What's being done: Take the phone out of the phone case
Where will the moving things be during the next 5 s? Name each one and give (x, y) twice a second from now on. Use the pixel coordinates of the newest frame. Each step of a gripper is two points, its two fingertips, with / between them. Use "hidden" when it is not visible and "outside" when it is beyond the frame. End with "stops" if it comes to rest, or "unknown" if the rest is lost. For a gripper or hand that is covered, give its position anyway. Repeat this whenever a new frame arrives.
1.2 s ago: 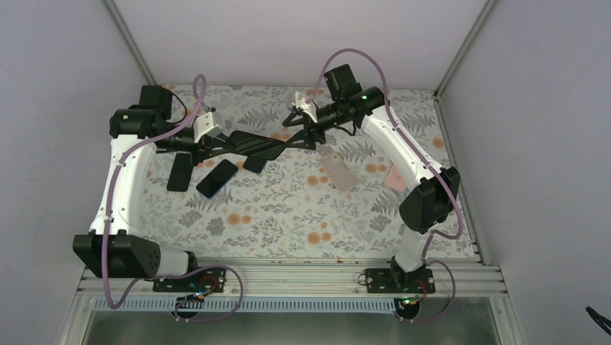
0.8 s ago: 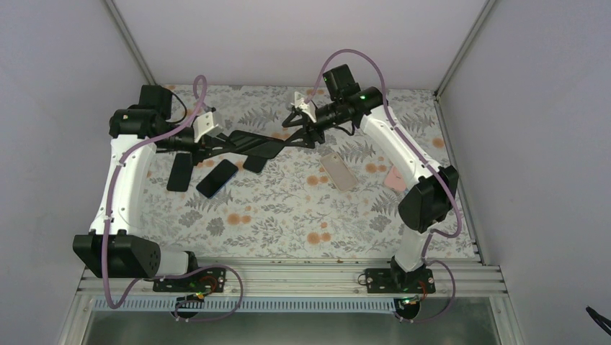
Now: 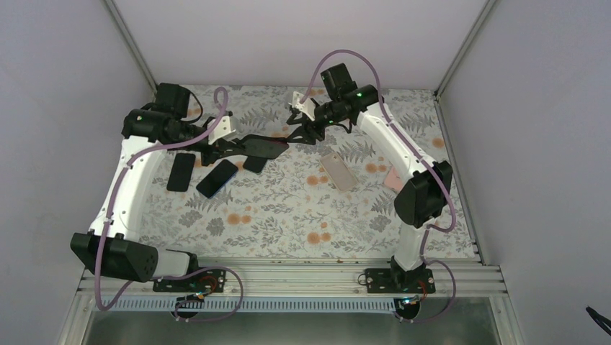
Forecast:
black phone with magenta edge: (263, 146) (264, 150) (264, 149) (256, 148) (254, 110) (259, 58) (258, 41) (256, 42) (254, 41) (253, 35) (247, 33)
black phone case: (263, 146) (264, 150) (264, 149) (256, 148) (254, 110) (259, 58) (258, 41) (256, 42) (254, 41) (253, 35) (247, 33)
robot's left gripper: (245, 148)/(245, 151) (246, 148)/(246, 151) (247, 145)/(248, 147) (246, 132)/(250, 139) (223, 65)/(250, 100) (240, 54)/(268, 84) (242, 49)/(272, 77) (247, 53)/(274, 76) (242, 52)/(269, 73) (236, 56)/(257, 67) (230, 54)/(249, 59)
robot's right gripper: (287, 140)/(289, 123) (282, 148)/(283, 130) (271, 149)/(270, 133) (270, 147)/(270, 146) (263, 109)/(263, 108) (273, 63)/(273, 62) (269, 55)/(270, 54) (269, 55)/(269, 55) (266, 56)/(267, 55) (262, 52)/(263, 52) (252, 52)/(252, 51)

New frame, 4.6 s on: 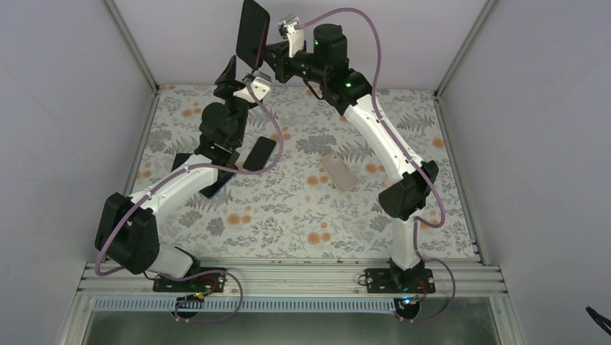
black phone with magenta edge: (253, 33) (244, 33) (243, 33) (247, 35) (244, 40) (198, 81) (130, 145) (140, 178) (146, 191) stops
black phone case: (253, 33) (245, 33) (243, 33) (248, 35) (264, 39) (315, 60) (374, 90) (373, 109) (366, 123) (363, 130) (363, 130)
robot's left gripper: (232, 56)/(253, 66) (228, 54)/(247, 58) (233, 56)/(242, 57) (239, 55)/(242, 56) (245, 58)/(247, 59) (171, 69)/(174, 70) (128, 153)/(130, 154) (143, 185)/(144, 187) (140, 189)/(146, 197) (139, 171)/(155, 195) (109, 133)/(144, 153)
robot's right gripper: (260, 52)/(260, 51) (250, 53)/(251, 53) (246, 57)/(247, 56) (249, 57)/(249, 57) (261, 59)/(262, 59) (336, 69)/(337, 69) (383, 101)/(384, 101) (379, 118)/(380, 118) (377, 121)/(378, 121) (370, 125)/(384, 125) (381, 106)/(405, 97)

